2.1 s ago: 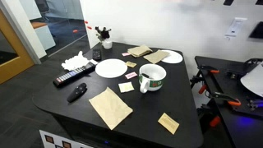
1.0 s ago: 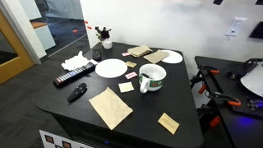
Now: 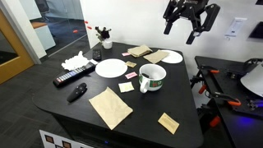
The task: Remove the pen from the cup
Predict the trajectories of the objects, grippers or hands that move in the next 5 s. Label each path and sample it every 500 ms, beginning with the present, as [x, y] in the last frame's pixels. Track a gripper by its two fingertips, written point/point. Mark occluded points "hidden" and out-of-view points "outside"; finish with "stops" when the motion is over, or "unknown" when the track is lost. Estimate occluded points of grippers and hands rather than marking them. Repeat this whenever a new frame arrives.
black and grey marker pen: [149, 79] [149, 79] [149, 79] [149, 79] [149, 79] [149, 79] [149, 79] [149, 79] [149, 79] [149, 79] [149, 67]
gripper: [166, 34]/[187, 44] [161, 48]/[179, 57] [161, 59]/[180, 68] [160, 59]/[179, 69] [153, 62]/[171, 70] [147, 64]/[162, 72] [146, 69]/[156, 74] [144, 72]/[154, 78] [145, 77]/[151, 80] [146, 77]/[148, 79] [144, 68]/[147, 69]

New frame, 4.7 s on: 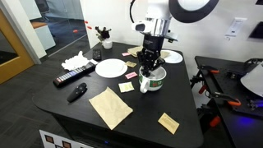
black and grey marker pen: [148, 76] [149, 58] [151, 41] [149, 50] [148, 58] [144, 59] [141, 58] [139, 58] stops
gripper: [145, 75]/[147, 76] [145, 60]/[147, 61] [148, 42]/[150, 43] [148, 48]/[150, 49] [145, 58]/[146, 59] [143, 59]/[143, 60] [139, 58]/[139, 59] [137, 59]/[136, 59] [137, 57]/[136, 58] [138, 53]/[133, 57] [142, 43]/[136, 47]

